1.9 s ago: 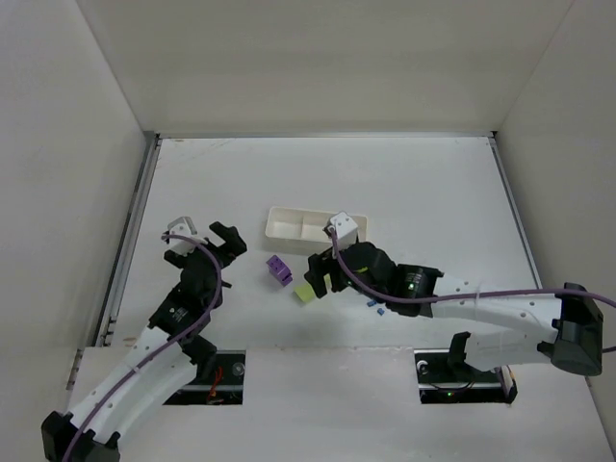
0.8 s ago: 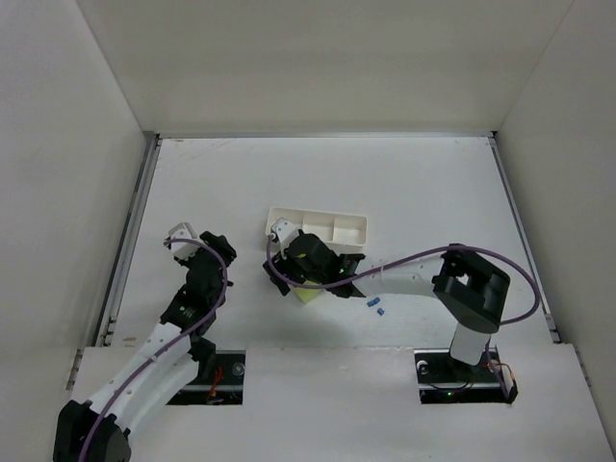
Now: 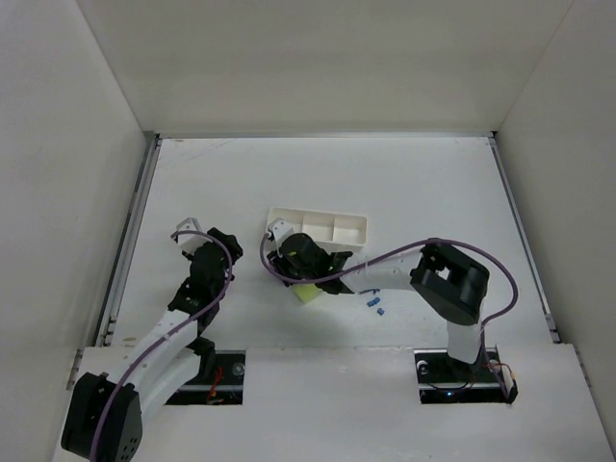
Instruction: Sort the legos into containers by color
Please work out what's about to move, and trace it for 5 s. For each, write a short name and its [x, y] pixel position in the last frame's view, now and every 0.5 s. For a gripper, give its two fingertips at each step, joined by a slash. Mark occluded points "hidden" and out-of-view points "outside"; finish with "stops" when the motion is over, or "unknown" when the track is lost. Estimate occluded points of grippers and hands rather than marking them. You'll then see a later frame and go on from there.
purple lego brick: hidden [301, 219] [307, 226] [309, 225] [308, 223] [310, 224] [313, 227] [315, 231] [319, 224] [319, 219] [309, 222]
purple lego with orange print: hidden [307, 212] [314, 218] [315, 217] [315, 216] [318, 216] [321, 220] [322, 223] [328, 216] [330, 211] [319, 215]
rounded purple lego with blue print: [287, 280] [312, 204] [322, 211] [323, 209] [322, 207] [325, 208] [329, 211] [330, 213] [337, 206] [340, 202] [330, 207]
robot's left gripper: [218, 245]/[231, 236] [242, 228]/[255, 221] [280, 229]/[293, 223] [292, 221]/[303, 215] [297, 215]/[303, 211] [297, 216]/[302, 212] [298, 218]/[304, 214] [301, 226]/[307, 223] [284, 228]/[286, 227] [290, 229]/[303, 224] [306, 226]/[319, 221]
robot's right gripper: [277, 271]/[285, 263] [302, 217]/[311, 214] [313, 223]/[319, 223] [312, 219]/[315, 221] [311, 218]/[312, 222] [315, 218]/[315, 222] [317, 220]/[316, 223] [321, 223]/[321, 227] [332, 208]/[331, 212] [330, 209]/[330, 213] [318, 217]/[318, 221]

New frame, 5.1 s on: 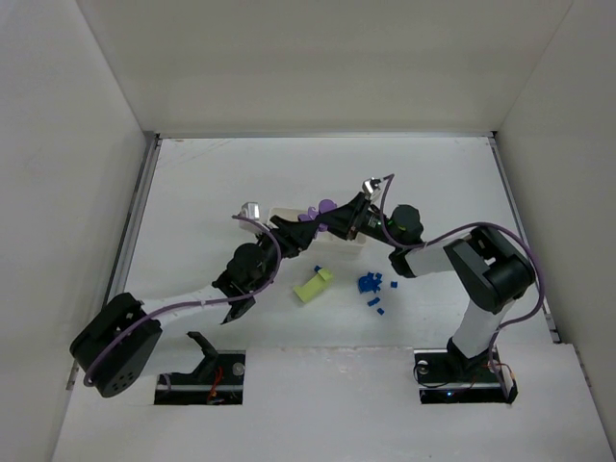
purple lego brick: [307, 222] [308, 222] [304, 222] hidden hidden [287, 229] hidden hidden hidden hidden hidden
purple lego with orange print: [317, 216] [318, 215] [337, 209] [332, 212] [328, 216] [325, 218] [321, 221] stops
rounded purple lego with blue print: [327, 208] [328, 207] [347, 199] [343, 203] [338, 207] [336, 209] [330, 213] stops
robot's left gripper: [307, 224]/[317, 220] [306, 222]/[313, 219] [302, 221]/[308, 218] [283, 209]/[292, 205] [282, 214]/[293, 211] [277, 213]/[296, 209] [295, 217]/[310, 210] [307, 222]/[318, 216] [310, 218]/[319, 213] [309, 218]/[318, 212] [309, 222]/[317, 217]
robot's right gripper: [316, 217]/[316, 222] [318, 215]/[317, 219] [335, 208]/[335, 212] [334, 209]/[335, 212] [321, 217]/[326, 217] [323, 219]/[329, 220] [318, 224]/[325, 224] [316, 227]/[323, 226] stops

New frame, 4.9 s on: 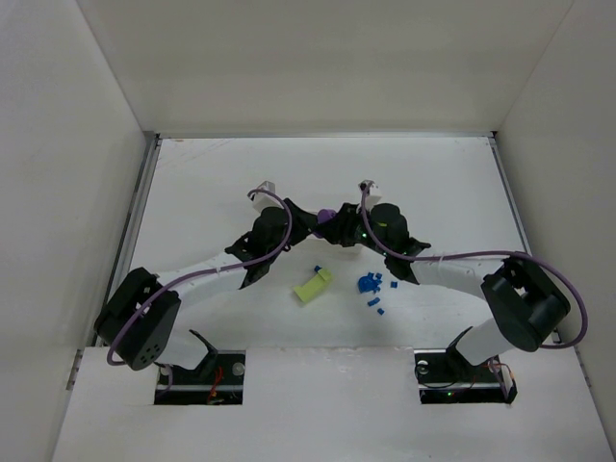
purple lego with orange print: [321, 224] [311, 224] [300, 223] [289, 222] [285, 226] [286, 230] [295, 228] stops
rounded purple lego with blue print: [327, 217] [327, 217] [327, 218] [327, 219] [323, 224] [319, 228] [307, 230] [277, 226] stops
robot's left gripper: [309, 222]/[317, 217] [309, 220]/[314, 217] [307, 218]/[311, 215] [279, 214]/[283, 211] [264, 213]/[269, 209] [262, 216]/[277, 208] [221, 234]/[243, 219] [215, 248]/[241, 230] [264, 245]/[279, 243] [284, 258]/[299, 258] [279, 261]/[294, 259]
robot's right gripper: [315, 228]/[322, 228] [314, 229]/[321, 228] [313, 226]/[320, 226] [318, 221]/[325, 221] [318, 221]/[325, 221] [318, 222]/[324, 221] [305, 222]/[313, 222] [278, 213]/[296, 214] [321, 261]/[344, 261] [314, 286]/[339, 286] [308, 276]/[328, 279]

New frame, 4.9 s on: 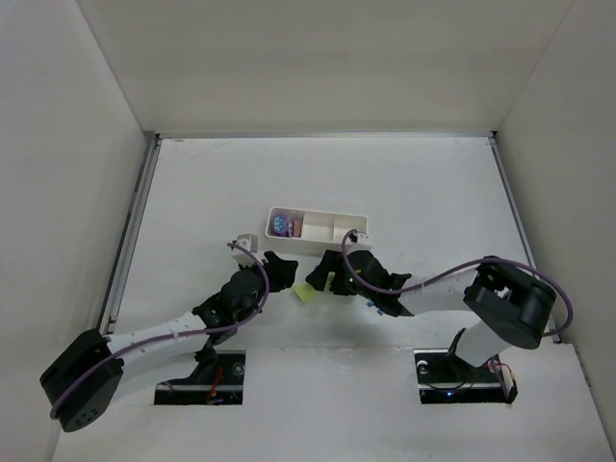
long lime green lego: [312, 287] [312, 282] [314, 271] [314, 260] [310, 254] [305, 252] [300, 250] [298, 250] [296, 250] stops
small lime green lego: [325, 275] hidden hidden hidden hidden hidden hidden hidden hidden hidden [306, 246]
robot's left gripper: [280, 262]/[295, 261] [272, 261]/[289, 259] [270, 264]/[295, 260] [282, 260]/[302, 255] [286, 257]/[302, 252] [290, 257]/[306, 253] [296, 255]/[310, 251] [299, 251]/[306, 249] stops
robot's right gripper: [307, 278]/[329, 280] [311, 273]/[325, 277] [317, 250]/[330, 255] [310, 246]/[321, 251] [309, 243]/[318, 249] [307, 239]/[316, 246] [301, 242]/[308, 250] [299, 239]/[305, 248] [295, 243]/[302, 252] [298, 241]/[306, 253] [306, 244]/[312, 250]

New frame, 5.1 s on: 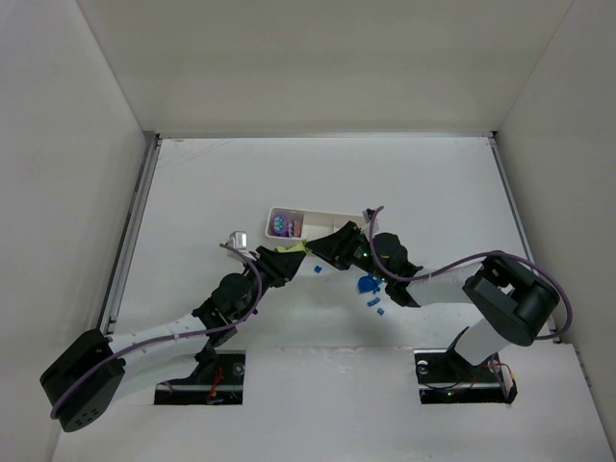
long lime green lego: [293, 250] [279, 246] [276, 245] [287, 246] [301, 262] [304, 265] [306, 266] [306, 266] [301, 263] [298, 261] [278, 254]
small lime green lego: [305, 245] [290, 243] [286, 242] [297, 242] [312, 261] [314, 264] [318, 265] [320, 264] [321, 263] [322, 259] [331, 246]
small lime green lego: hidden hidden hidden [295, 245] [308, 263] [310, 266] [313, 267] [313, 267] [310, 267] [307, 264] [290, 255]
robot's left gripper: [296, 253]/[303, 251] [288, 248]/[294, 245] [283, 248]/[289, 245] [299, 243]/[299, 235] [316, 266]/[316, 259] [317, 268]/[317, 260] [322, 274]/[322, 266] [321, 273]/[321, 263] [314, 265]/[315, 255] [313, 265]/[313, 257] [288, 251]/[288, 245]
robot's right gripper: [307, 244]/[311, 249] [309, 246]/[313, 250] [302, 247]/[312, 248] [309, 257]/[323, 242] [316, 266]/[326, 241] [314, 282]/[318, 255] [312, 276]/[314, 263] [312, 274]/[314, 263] [316, 270]/[318, 259] [316, 268]/[318, 258] [323, 249]/[328, 241]

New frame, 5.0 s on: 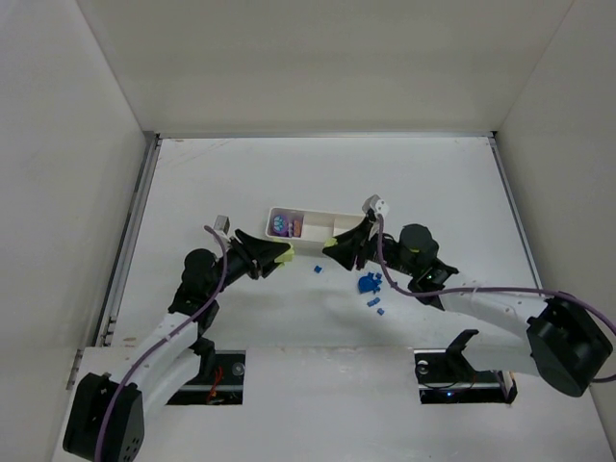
long lime green lego: [276, 253] [283, 253] [295, 254] [294, 247] [294, 247] [301, 254] [302, 254] [298, 252] [296, 250] [293, 247] [291, 245]
small lime green lego: [332, 244] hidden hidden [343, 234] [347, 228] stops
small lime green lego: [288, 254] [293, 253] [305, 254] [307, 242] [309, 241] [322, 250] [323, 251] [323, 247] [325, 244] [331, 239] [340, 230]
robot's left gripper: [288, 251]/[288, 245] [291, 249]/[294, 245] [302, 252]/[306, 248] [307, 241]/[309, 235] [308, 239]/[310, 233] [325, 250]/[325, 243] [326, 253]/[327, 246] [316, 249]/[317, 239] [315, 251]/[316, 242] [317, 251]/[318, 244] [299, 243]/[300, 237]
robot's right gripper: [323, 248]/[328, 240] [318, 228]/[327, 223] [339, 218]/[358, 214] [338, 220]/[357, 214] [327, 241]/[343, 230] [316, 262]/[326, 242] [318, 258]/[323, 248] [320, 253]/[325, 245] [320, 253]/[326, 245] [320, 252]/[325, 244] [332, 236]/[339, 229]

